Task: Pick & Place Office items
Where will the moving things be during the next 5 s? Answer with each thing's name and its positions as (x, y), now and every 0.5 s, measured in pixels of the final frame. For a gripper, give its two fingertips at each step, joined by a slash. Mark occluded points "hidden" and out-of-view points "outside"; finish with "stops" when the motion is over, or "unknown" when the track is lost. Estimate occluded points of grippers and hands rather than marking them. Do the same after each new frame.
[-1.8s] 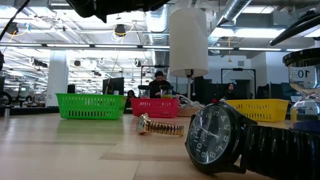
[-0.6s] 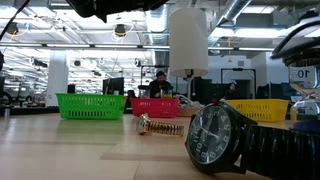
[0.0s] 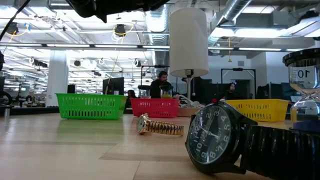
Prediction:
robot's left gripper: outside outside outside outside outside outside outside outside outside (180, 1)/outside (179, 5)/(177, 0)
robot's right gripper: outside outside outside outside outside outside outside outside outside outside (225, 19)/(226, 24)

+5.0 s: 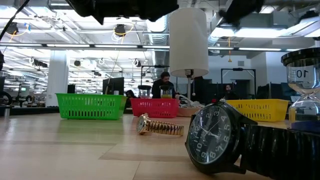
small dark rectangular item: (229, 18) (211, 41) (192, 55) (172, 55) (165, 49) (165, 45) (166, 43) (166, 44) (159, 56) (138, 70) (115, 85)
robot's left gripper: (179, 5)/(177, 0) (153, 15)/(153, 11) (150, 26)/(146, 24) (164, 34)/(159, 37) (164, 33)/(158, 35) (163, 34)/(158, 35) (162, 34)/(159, 35) (162, 35)/(159, 36) (157, 50)/(154, 51) (131, 65)/(129, 66) (107, 83)/(106, 83)
robot's right gripper: (225, 19)/(226, 24) (202, 37)/(202, 41) (190, 49)/(186, 57) (170, 47)/(166, 58) (161, 40)/(157, 52) (160, 28)/(156, 42) (159, 29)/(155, 43) (159, 30)/(154, 46) (162, 42)/(160, 60) (179, 57)/(177, 73) (174, 65)/(174, 78)

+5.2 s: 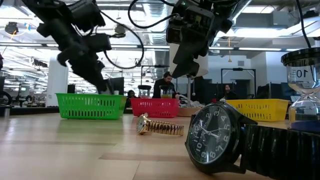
small dark rectangular item: (106, 91) (103, 102) hidden hidden hidden hidden hidden hidden hidden hidden hidden
robot's left gripper: (106, 90)/(105, 90) (105, 106)/(103, 106) (113, 101)/(109, 101) (119, 62)/(117, 59) (116, 46)/(111, 41) (114, 42)/(108, 36) (114, 40)/(108, 34) (115, 38)/(110, 33) (116, 36)/(111, 31) (117, 35)/(112, 29) (119, 32)/(113, 26)
robot's right gripper: (174, 63)/(173, 77) (174, 63)/(173, 77) (174, 64)/(173, 77) (182, 60)/(178, 72) (206, 45)/(196, 58) (247, 45)/(228, 60) (238, 55)/(224, 67) (241, 58)/(224, 68) (263, 30)/(236, 44) (236, 10)/(210, 31) outside/(244, 25)

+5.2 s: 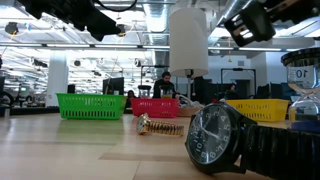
hourglass with orange sand marked 10: (308, 93) (308, 93) (308, 93) (307, 93) (306, 93) (306, 93) (291, 94) (265, 96) (253, 97) (245, 99) (240, 100)
robot's right gripper: outside/(268, 37) (309, 37)/(264, 55) outside/(266, 56) outside/(271, 72) outside/(275, 101) outside/(277, 98) (309, 89)/(277, 97) (254, 91)/(245, 94) (238, 82)/(228, 87) (226, 51)/(208, 59) (238, 72)/(223, 76)

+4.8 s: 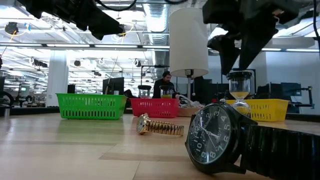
hourglass with orange sand marked 10: (240, 100) (239, 100) (239, 100) (238, 100) (233, 101) (204, 86) (174, 65) (167, 68) (166, 77) (169, 78) (167, 84)
robot's right gripper: (241, 69)/(225, 75) (244, 88)/(229, 92) (248, 94)/(232, 96) (244, 88)/(229, 91) (239, 89)/(226, 91) (211, 78)/(202, 81) (172, 53)/(169, 54) (173, 69)/(170, 70) (169, 72)/(166, 72) (172, 75)/(170, 74) (169, 77)/(167, 76)

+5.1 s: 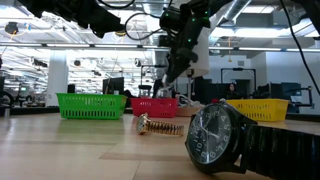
hourglass with orange sand marked 10: (166, 85) (168, 89) (169, 94) (169, 97) stops
robot's right gripper: (168, 81)/(166, 79) (173, 87)/(169, 86) (176, 85)/(170, 86) (174, 86)/(166, 86) (170, 85)/(162, 84) (169, 85)/(161, 83) (168, 85)/(160, 82) (164, 80)/(157, 76) (172, 63)/(167, 66) (189, 39)/(178, 58) (203, 26)/(189, 62)

